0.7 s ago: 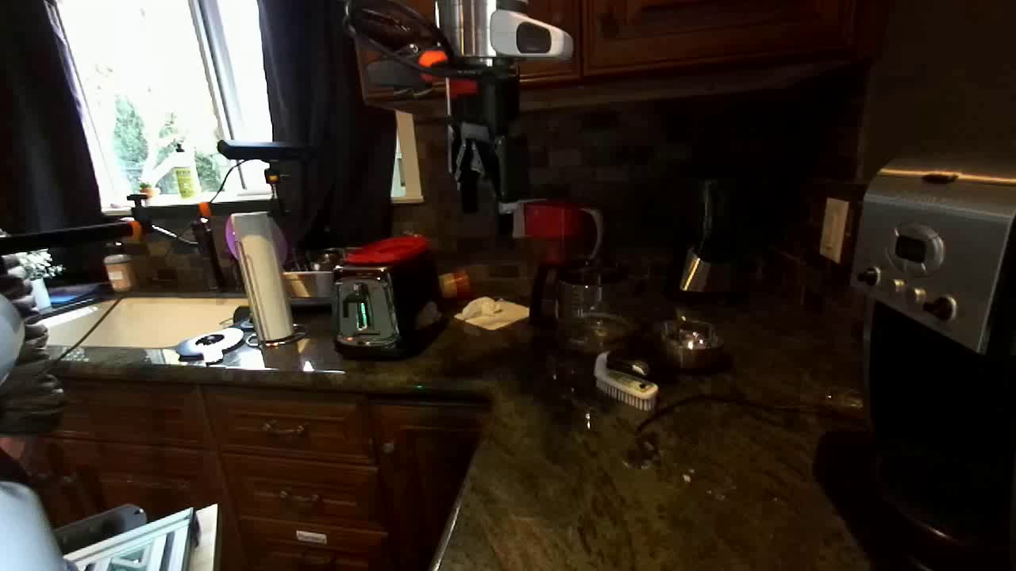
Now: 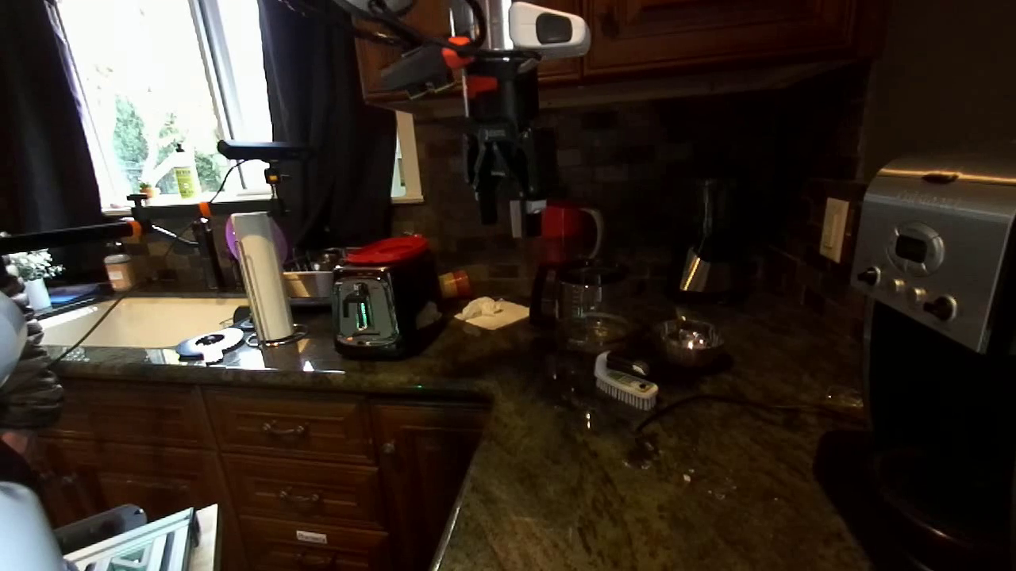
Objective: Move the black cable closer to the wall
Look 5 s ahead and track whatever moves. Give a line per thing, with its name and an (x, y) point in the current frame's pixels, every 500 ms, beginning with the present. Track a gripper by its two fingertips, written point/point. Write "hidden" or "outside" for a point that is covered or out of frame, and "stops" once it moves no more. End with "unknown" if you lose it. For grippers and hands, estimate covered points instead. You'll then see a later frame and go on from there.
gripper: (535, 236)/(493, 226) (604, 280)/(543, 267) (612, 270)/(545, 261) (621, 307)/(545, 298) (639, 369)/(565, 352) (654, 378)/(579, 366) (681, 401)/(612, 406) (649, 408)/(587, 418) (657, 411)/(593, 420) (658, 428)/(617, 435) (656, 442)/(641, 445)

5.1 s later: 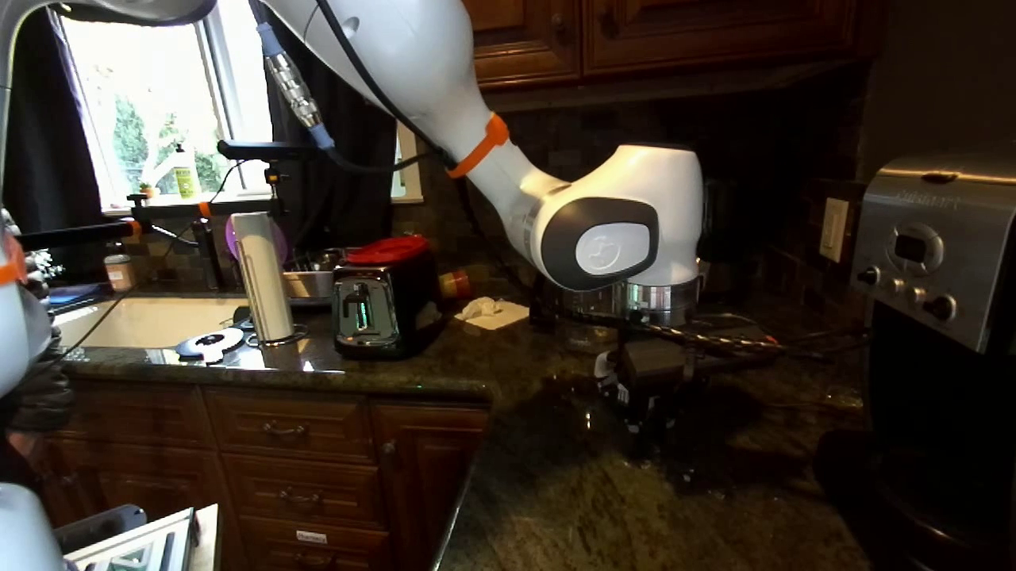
black power cable: (740, 412) (749, 371) (778, 328) (796, 314) (811, 310) (817, 315) (821, 326) (820, 335) stops
gripper: (658, 442)/(642, 445) (656, 356)/(642, 362) (701, 274)/(689, 282) (720, 251)/(707, 260) (750, 227)/(737, 234) (785, 233)/(770, 238) (816, 273)/(801, 274) (794, 281)/(769, 282) (813, 242)/(757, 248) (817, 198)/(754, 216) (797, 193)/(735, 209)

